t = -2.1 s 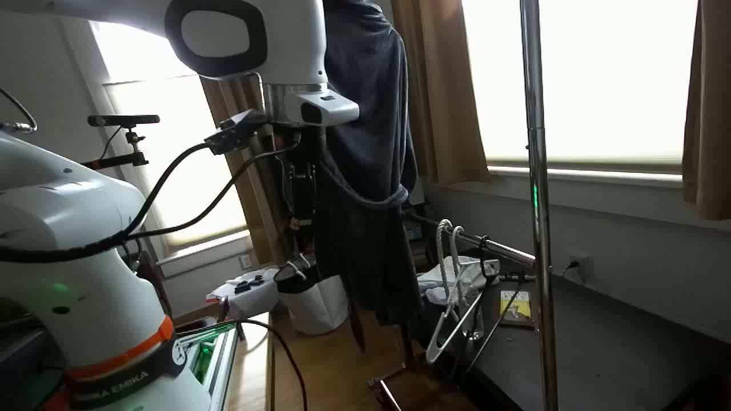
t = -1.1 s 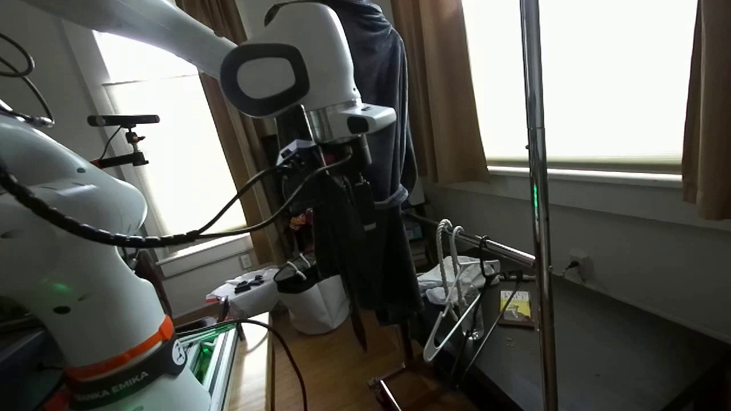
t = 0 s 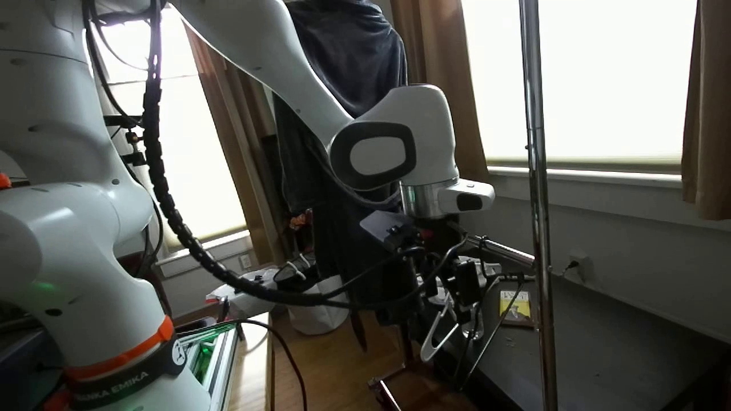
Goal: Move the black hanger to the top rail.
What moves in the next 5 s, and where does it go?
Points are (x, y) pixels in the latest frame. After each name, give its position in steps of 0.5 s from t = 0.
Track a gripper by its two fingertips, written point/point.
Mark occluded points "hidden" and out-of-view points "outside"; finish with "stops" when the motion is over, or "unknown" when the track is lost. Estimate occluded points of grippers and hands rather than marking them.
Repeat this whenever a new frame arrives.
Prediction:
black hanger: (485, 311) (485, 311) (485, 311) (486, 311) (487, 311) (488, 311) (483, 308) (469, 298) (455, 289) (420, 260) (386, 232)
gripper: (464, 322)/(433, 297) (458, 296)/(423, 281) (477, 288)/(441, 273) (488, 323)/(454, 302) (476, 324)/(464, 316) (473, 320)/(469, 318) (476, 299)/(472, 298) (441, 321)/(438, 320) (442, 293)/(439, 292) (413, 256)/(410, 256) (368, 208)/(365, 209)

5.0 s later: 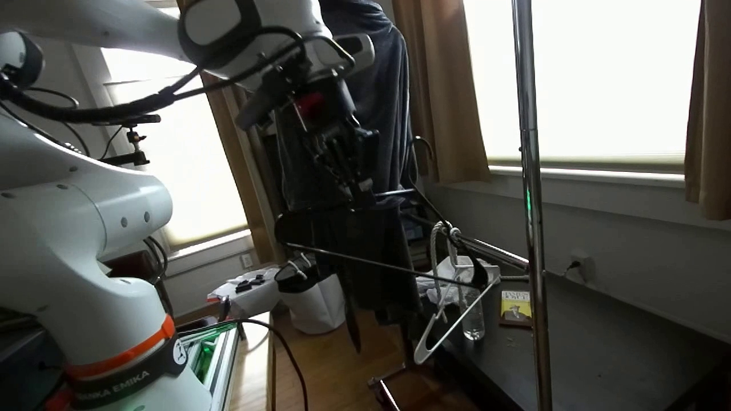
black hanger: (386, 232) (346, 135) (326, 74) hidden hidden hidden hidden hidden hidden hidden hidden
gripper: (368, 208)/(365, 209) (313, 97)/(311, 99) (297, 57)/(295, 59) outside outside outside outside outside outside outside outside

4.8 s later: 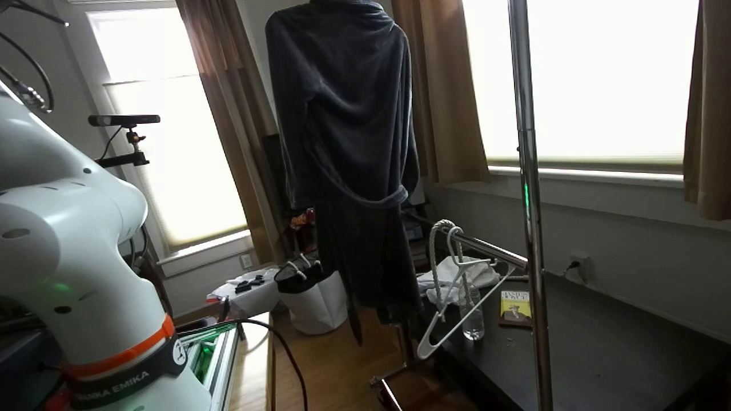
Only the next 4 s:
chrome clothes rack: (472, 235) (448, 238) (425, 242) (428, 241) (436, 240) (432, 241) (426, 242) (420, 243) (419, 243)
white hanger: (460, 299) (439, 302) (418, 306) (423, 304) (431, 303) (428, 304) (424, 306) (421, 308) (429, 307)
white hanger: (442, 287) (421, 289) (400, 291) (404, 290) (411, 289) (408, 290) (403, 291) stops

